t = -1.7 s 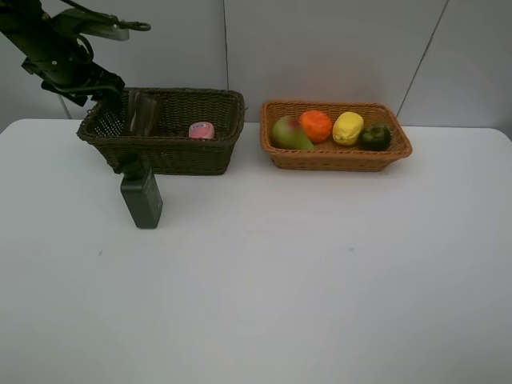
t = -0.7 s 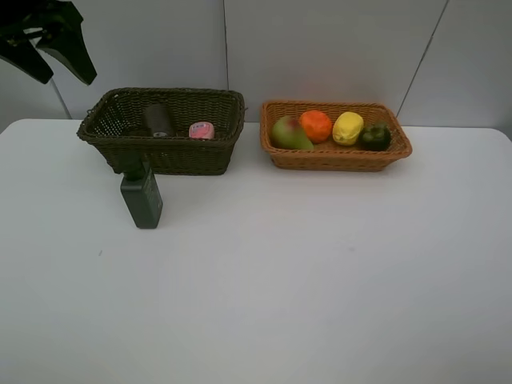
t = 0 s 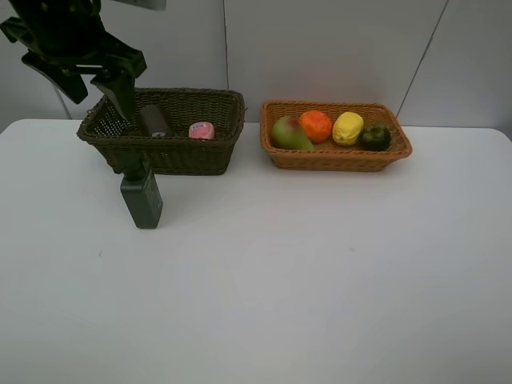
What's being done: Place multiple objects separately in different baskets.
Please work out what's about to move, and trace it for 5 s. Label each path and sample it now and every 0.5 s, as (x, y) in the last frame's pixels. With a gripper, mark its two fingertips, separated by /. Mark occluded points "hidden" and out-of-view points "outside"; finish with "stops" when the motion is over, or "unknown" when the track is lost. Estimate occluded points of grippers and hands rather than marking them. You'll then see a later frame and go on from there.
dark green bottle: (140, 193) (140, 193) (140, 193) (140, 193) (140, 193) (142, 193) (141, 194) (141, 172) (152, 97) (165, 42) (173, 61)
black robot gripper: (78, 103)/(128, 119) (95, 129)/(141, 144) (111, 156)/(153, 168) (119, 181)/(162, 191) (125, 180)/(164, 189) (129, 182)/(158, 191) (130, 183)/(153, 192) (127, 159)/(152, 169) (134, 81)/(161, 90) (147, 30)/(173, 38) (158, 52)/(181, 60)

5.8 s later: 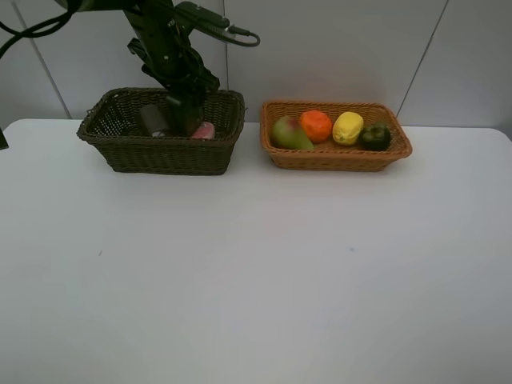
translucent grey cup: (154, 122) (140, 124) stops
dark green bottle: (183, 114) (168, 119) (164, 119) stops
black robot gripper: (173, 106)/(193, 115) (161, 94)/(197, 107) (154, 90)/(190, 107) (134, 70)/(175, 93) (112, 56)/(157, 80) (94, 40)/(144, 64) (29, 43)/(82, 75) outside outside outside outside

